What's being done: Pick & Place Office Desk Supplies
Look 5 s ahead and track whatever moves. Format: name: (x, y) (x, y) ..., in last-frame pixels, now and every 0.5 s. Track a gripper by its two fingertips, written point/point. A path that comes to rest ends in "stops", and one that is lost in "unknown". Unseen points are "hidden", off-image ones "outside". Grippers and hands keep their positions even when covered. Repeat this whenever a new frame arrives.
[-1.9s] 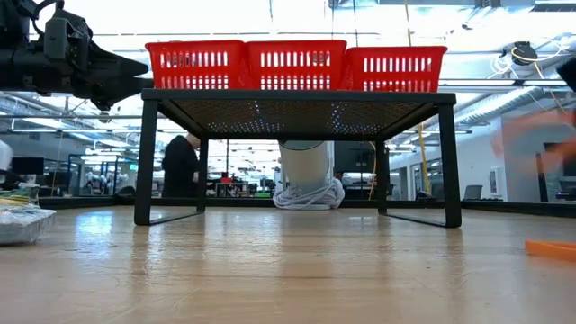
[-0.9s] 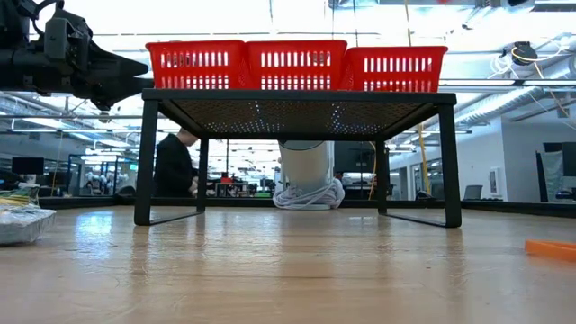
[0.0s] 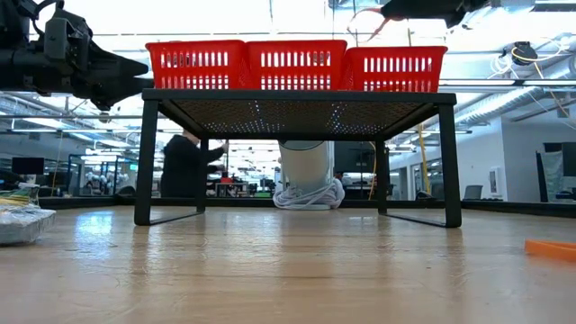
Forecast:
orange rubber band: (367, 24) (369, 36) (370, 48) (371, 55) hidden hidden hidden hidden hidden hidden hidden
robot's right gripper: (385, 20)/(385, 20) (379, 42)/(379, 42) (383, 48)/(383, 48) (383, 48)/(383, 48) (382, 47)/(384, 49) (376, 25)/(378, 27) outside outside outside outside outside

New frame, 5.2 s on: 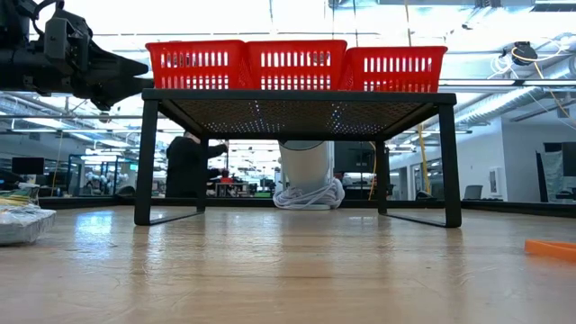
robot's right gripper: outside outside outside outside outside outside (553, 63)/(551, 64) outside outside (372, 33)/(372, 34) (374, 59)/(374, 60)

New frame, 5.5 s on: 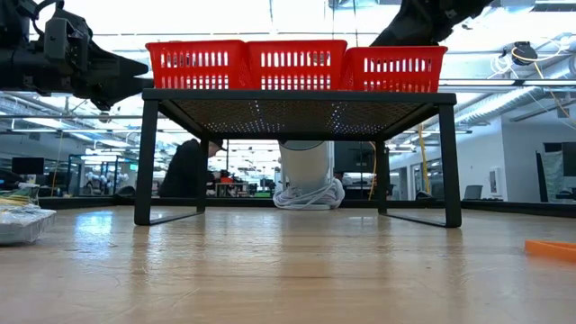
robot's right gripper: (373, 53)/(375, 63) outside/(376, 2) outside outside outside outside outside outside outside outside outside

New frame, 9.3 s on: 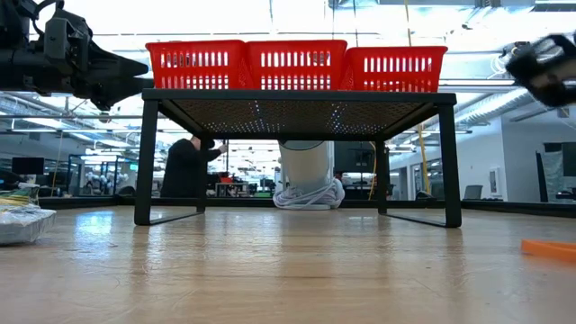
orange rubber band: hidden hidden hidden (385, 16) (383, 32) (384, 46) (385, 52) (384, 55) (383, 58) hidden hidden
robot's right gripper: outside outside outside (385, 8)/(385, 8) (381, 20)/(383, 23) (388, 38)/(392, 45) (387, 36)/(392, 48) (387, 38)/(391, 57) (387, 47)/(393, 61) (393, 46)/(393, 59) (386, 45)/(390, 56)

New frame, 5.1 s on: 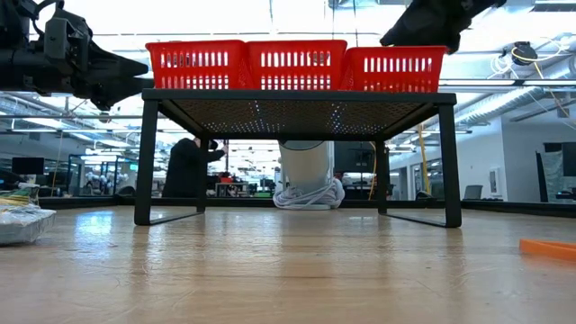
robot's right gripper: (386, 46)/(391, 57) outside outside outside outside outside outside outside outside outside outside

